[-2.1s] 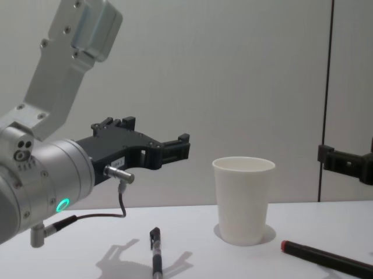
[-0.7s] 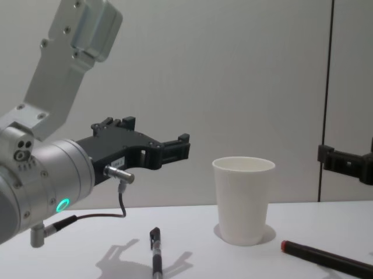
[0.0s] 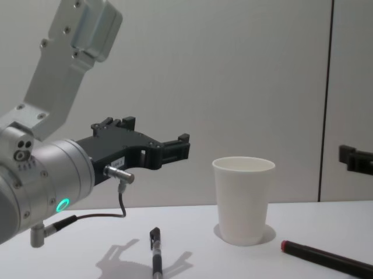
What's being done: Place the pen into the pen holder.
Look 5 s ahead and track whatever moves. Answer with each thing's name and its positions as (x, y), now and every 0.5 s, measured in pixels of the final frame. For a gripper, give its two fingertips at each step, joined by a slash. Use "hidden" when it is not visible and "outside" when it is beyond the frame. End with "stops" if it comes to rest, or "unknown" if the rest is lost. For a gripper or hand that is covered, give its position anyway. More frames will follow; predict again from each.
right gripper: (343, 153)/(372, 146) (364, 173)/(372, 163) (364, 200)/(372, 184) (348, 225)/(372, 203) (331, 252)/(368, 223) (325, 257)/(362, 231) (319, 263)/(356, 238) (313, 268)/(350, 245) (312, 267)/(345, 247) (312, 266)/(340, 248) (316, 262)/(328, 252)

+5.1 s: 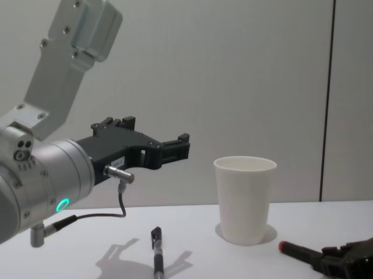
black marker with red ends: (332, 264) (330, 262) (318, 231) (311, 186) (307, 138) (302, 90) (275, 83) (258, 84) (246, 92) (239, 101) (236, 113)
right gripper: (317, 261)/(326, 253) (314, 258)/(323, 251) (304, 227)/(313, 219) (297, 179)/(306, 171) (291, 128)/(302, 121) (286, 77)/(297, 71) (261, 71)/(273, 65) (244, 73)/(256, 67) (233, 82)/(244, 75) (225, 91)/(236, 84) (222, 102)/(233, 96)

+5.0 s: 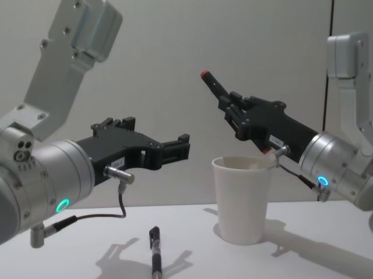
black marker with red ends: (236, 113) (232, 161) (241, 171) (250, 180) (255, 186) stops
left gripper: (131, 121)/(185, 138) (131, 121)/(185, 138) (131, 121)/(185, 138) (131, 121)/(185, 138) (131, 121)/(185, 138) (131, 121)/(185, 138) (131, 121)/(185, 138) (131, 121)/(185, 138) (131, 121)/(185, 138) (132, 129)/(187, 146) (134, 142)/(189, 159)
right gripper: (222, 102)/(233, 96) (219, 108)/(236, 101) (231, 106)/(257, 98) (243, 103)/(277, 95) (265, 100)/(305, 93) (301, 97)/(345, 93) (318, 108)/(364, 104) (321, 127)/(371, 122) (322, 146)/(372, 139) (322, 153)/(372, 145) (322, 153)/(372, 145)

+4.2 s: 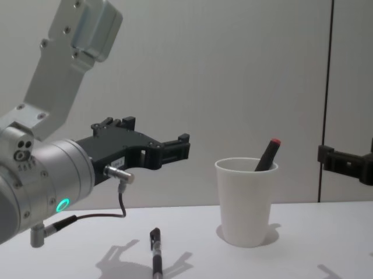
left gripper: (131, 121)/(185, 138) (133, 134)/(187, 151) (135, 147)/(189, 164) (138, 166)/(193, 182) (144, 192)/(200, 205) (139, 208)/(196, 219) (135, 224)/(193, 234) (132, 233)/(191, 242) (130, 237)/(191, 245) (129, 240)/(190, 249) (127, 244)/(189, 254)

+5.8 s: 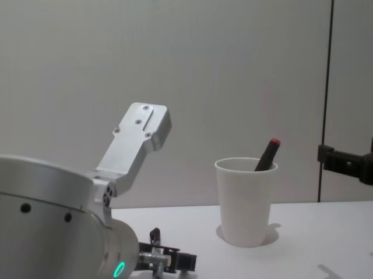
black and silver pen: (157, 257) (157, 257) (157, 257) (157, 257) (157, 256) (157, 256) (131, 230) (106, 202) (106, 157) (129, 116) (171, 96)
left gripper: (124, 249)/(185, 260) (129, 249)/(182, 260) (137, 251)/(175, 259) (143, 253)/(169, 259) (148, 255)/(165, 258) (153, 256)/(161, 258) (127, 231)/(135, 232) (102, 203)/(110, 204) (102, 159)/(110, 160) (124, 118)/(133, 120) (166, 98)/(174, 100)

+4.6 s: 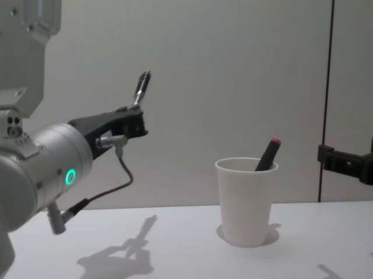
black and silver pen: (135, 108) (180, 93) (226, 82) (268, 88) (277, 97) (279, 100) stops
left gripper: (130, 110)/(138, 112) (175, 95)/(182, 97) (220, 84)/(227, 87) (259, 91)/(266, 95) (268, 100)/(275, 104) (269, 103)/(277, 107) stops
right gripper: (322, 153)/(372, 145) (322, 153)/(372, 145) (322, 153)/(372, 145) (322, 153)/(372, 145) (322, 153)/(372, 145) (318, 144)/(370, 137) (323, 122)/(371, 126) (338, 91)/(372, 114) (338, 63)/(365, 101) (323, 51)/(350, 95) (301, 57)/(331, 100)

